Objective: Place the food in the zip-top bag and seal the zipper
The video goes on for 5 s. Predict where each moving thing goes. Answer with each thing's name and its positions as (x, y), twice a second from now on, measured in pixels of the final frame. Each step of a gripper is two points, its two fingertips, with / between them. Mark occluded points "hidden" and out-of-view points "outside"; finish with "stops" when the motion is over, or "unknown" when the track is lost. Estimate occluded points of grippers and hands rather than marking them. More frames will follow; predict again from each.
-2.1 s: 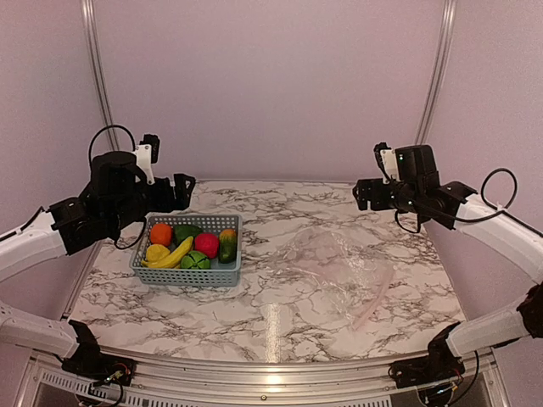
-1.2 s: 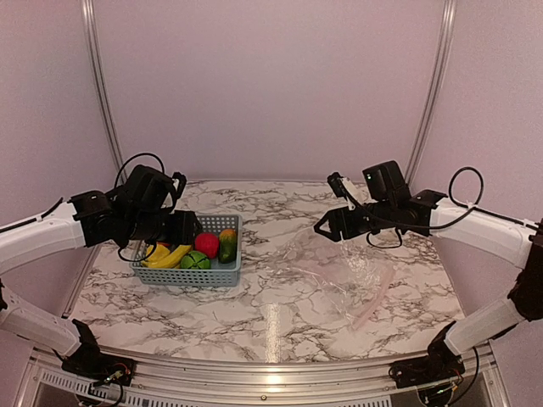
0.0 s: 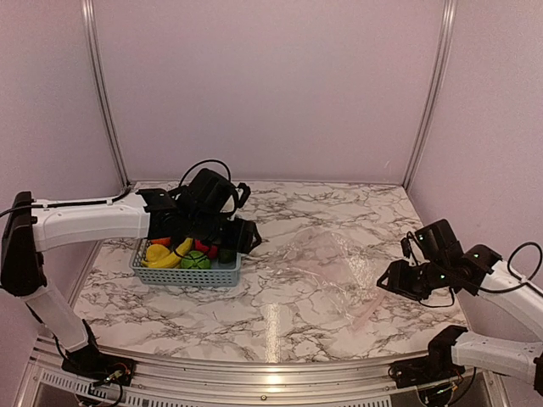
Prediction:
clear zip-top bag: (333, 271) (333, 271) (329, 266) (296, 232) (243, 239) (227, 247) (223, 249) (236, 213) (278, 152) (324, 200) (312, 220)
robot's left gripper: (237, 237)/(259, 241) (284, 238)/(305, 240) (295, 246)/(295, 246) (265, 187)/(265, 187) (208, 207)/(208, 207) (175, 188)/(196, 186) (213, 223)/(232, 224) (210, 231)/(229, 233) (243, 187)/(266, 186) (254, 195)/(277, 194) (259, 215)/(281, 212)
robot's right gripper: (378, 282)/(393, 288) (378, 289)/(396, 296) (375, 286)/(393, 293) (376, 252)/(390, 259) (353, 254)/(364, 260) (301, 265)/(312, 269) (277, 251)/(284, 258) (263, 242)/(263, 242) (299, 136)/(299, 136) (303, 213)/(303, 213) (292, 218)/(292, 218)

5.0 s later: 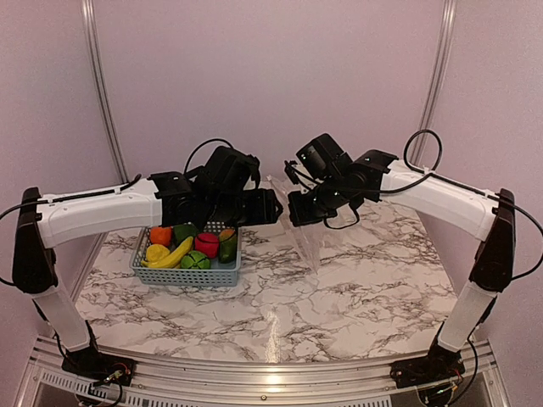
clear zip-top bag: (312, 220) (310, 220) (307, 215) (287, 210) (286, 214) (287, 212) (295, 204) (317, 202) (347, 194) (367, 198) (343, 230)
robot's left gripper: (259, 213)/(282, 210) (266, 221)/(284, 218) (274, 226)/(274, 226) (279, 217)/(279, 217) (281, 216)/(281, 216) (280, 213)/(280, 213) (271, 214)/(271, 214) (270, 218)/(285, 211) (251, 213)/(276, 210) (192, 228)/(222, 227) (184, 245)/(209, 244)
robot's right gripper: (292, 218)/(292, 218) (288, 217)/(288, 217) (304, 200)/(308, 199) (294, 208)/(311, 206) (285, 209)/(303, 207) (283, 209)/(299, 206) (304, 196)/(304, 196) (323, 185)/(323, 185) (367, 184)/(367, 184) (365, 187)/(365, 187) (329, 227)/(329, 227)

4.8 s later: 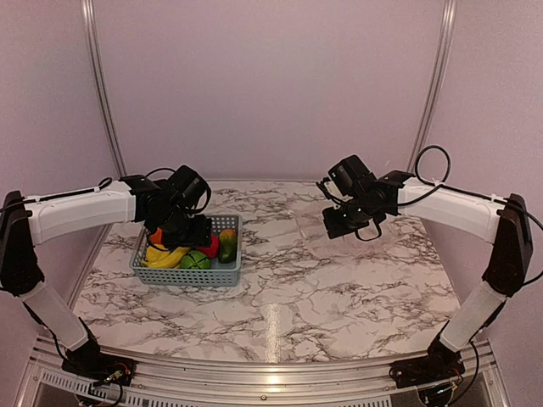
clear zip-top bag: (344, 231) (341, 230) (340, 229) (340, 229) (340, 229) (333, 221) (323, 216) (325, 217) (339, 213) (350, 203) (358, 200)
green toy watermelon: (195, 264) (195, 264) (196, 264) (200, 261) (202, 257) (233, 210) (278, 189) (291, 201) (307, 207) (335, 222) (360, 233)
robot's left gripper: (186, 242)/(211, 241) (183, 255)/(208, 254) (183, 261)/(210, 262) (185, 260)/(213, 261) (188, 252)/(214, 253) (218, 209)/(242, 201) (265, 193)/(283, 180) (277, 208)/(296, 195) (283, 198)/(311, 182) (268, 158)/(295, 142) (210, 194)/(243, 190)
robot's right gripper: (331, 227)/(331, 227) (327, 226)/(327, 226) (325, 226)/(325, 226) (325, 227)/(325, 227) (325, 227)/(325, 227) (317, 216)/(317, 216) (308, 205)/(308, 205) (309, 205)/(309, 205) (311, 200)/(311, 200) (325, 195)/(325, 195) (388, 153)/(388, 153)

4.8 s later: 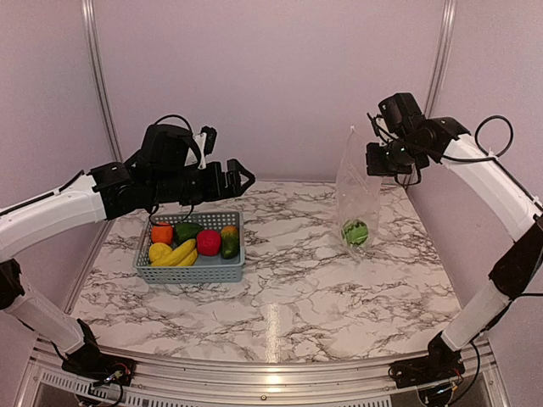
clear zip-top bag: (357, 197) (360, 207) (360, 217) (354, 218) (353, 219) (353, 219) (352, 219) (348, 219) (335, 217) (326, 216) (323, 217)
green toy watermelon: (355, 232) (372, 236) (385, 238) (380, 239) (380, 239) (380, 239) (380, 239) (377, 240) (365, 240) (353, 239) (348, 238)
red toy apple: (209, 242) (209, 242) (209, 242) (209, 242) (209, 242) (208, 242) (207, 239) (209, 218) (239, 190) (274, 189) (296, 208)
robot's left gripper: (221, 187)/(253, 179) (201, 213)/(231, 212) (182, 224)/(214, 226) (179, 236)/(207, 239) (189, 235)/(216, 236) (194, 241)/(219, 242) (196, 241)/(217, 242) (193, 218)/(214, 217) (219, 191)/(239, 188) (267, 185)/(284, 178) (276, 194)/(294, 185)
robot's right gripper: (372, 168)/(372, 168) (374, 186)/(374, 186) (349, 200)/(349, 200) (342, 202)/(342, 202) (341, 204)/(341, 204) (341, 204)/(341, 204) (339, 204)/(339, 204) (337, 206)/(337, 206) (321, 205)/(321, 205) (305, 192)/(305, 192) (305, 192)/(305, 192)

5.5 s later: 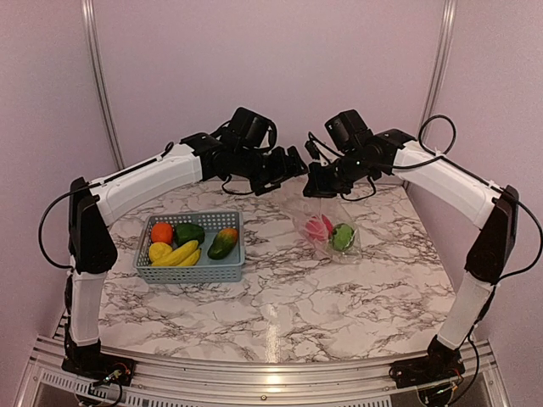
clear zip-top bag: (319, 219) (314, 206) (324, 190) (336, 200) (337, 208) (335, 209) (335, 211) (334, 213) (334, 213) (331, 214) (322, 215)
green toy watermelon: (342, 237) (326, 243) (334, 232) (352, 236) (353, 243) (353, 243) (354, 243) (355, 244) (355, 244) (354, 244) (347, 245)
red toy apple: (319, 228) (307, 225) (315, 212) (329, 221) (330, 228) (329, 229) (330, 230) (330, 231) (330, 231) (329, 233) (321, 234)
yellow toy banana bunch: (180, 256) (180, 256) (180, 256) (180, 256) (180, 256) (180, 256) (180, 256) (180, 257) (180, 258) (179, 252) (201, 213)
robot's left gripper: (279, 185)/(307, 171) (243, 166)/(273, 155) (191, 206)/(225, 201) (163, 219)/(199, 220) (141, 211)/(178, 215) (169, 238)/(193, 247) (179, 235)/(197, 243) (178, 240)/(195, 247) (184, 246)/(196, 250) (185, 242)/(194, 244) (198, 194)/(207, 192)
robot's right gripper: (304, 194)/(304, 194) (311, 189)/(311, 189) (331, 171)/(331, 171) (348, 170)/(348, 170) (341, 182)/(341, 182) (339, 184)/(339, 184) (338, 188)/(338, 188) (338, 191)/(338, 191) (339, 193)/(339, 193) (336, 195)/(336, 195) (326, 191)/(326, 191)

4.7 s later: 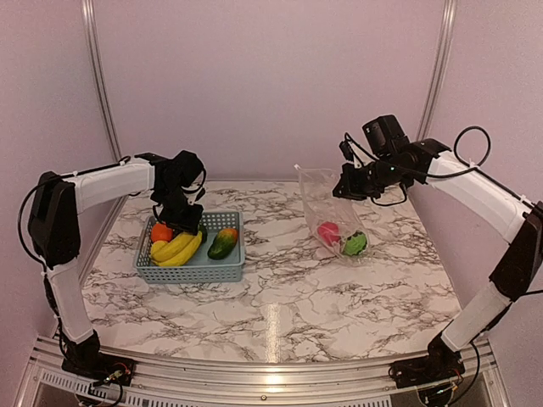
clear zip-top bag: (330, 215) (318, 215) (309, 215) (306, 214) (304, 216) (315, 194) (315, 206) (317, 202) (374, 193) (357, 218) (353, 217)
green toy watermelon: (354, 244) (343, 246) (334, 247) (328, 249) (319, 252) (336, 227) (329, 233) (331, 234) (401, 213) (385, 249) (381, 249)
red toy apple: (328, 233) (317, 235) (308, 236) (303, 236) (296, 234) (311, 216) (310, 215) (306, 221) (385, 197) (377, 231) (372, 231)
yellow toy banana bunch: (178, 249) (213, 194) (247, 145) (280, 147) (297, 160) (311, 186) (312, 227) (314, 233) (383, 214) (358, 243) (355, 243)
robot's left gripper: (186, 231)/(195, 233) (209, 174)/(217, 170) (234, 124)/(237, 116) (273, 125)/(275, 116) (281, 141)/(285, 133) (296, 168)/(304, 160) (306, 161)/(321, 139) (272, 144)/(287, 130) (227, 176)/(245, 166) (213, 189)/(242, 181) (191, 180)/(223, 175)
robot's right gripper: (334, 194)/(334, 194) (319, 191)/(319, 191) (306, 192)/(306, 192) (305, 189)/(305, 189) (312, 183)/(312, 183) (322, 161)/(322, 161) (323, 167)/(323, 167) (338, 171)/(338, 171) (362, 175)/(362, 175) (343, 189)/(343, 189) (340, 189)/(340, 189)

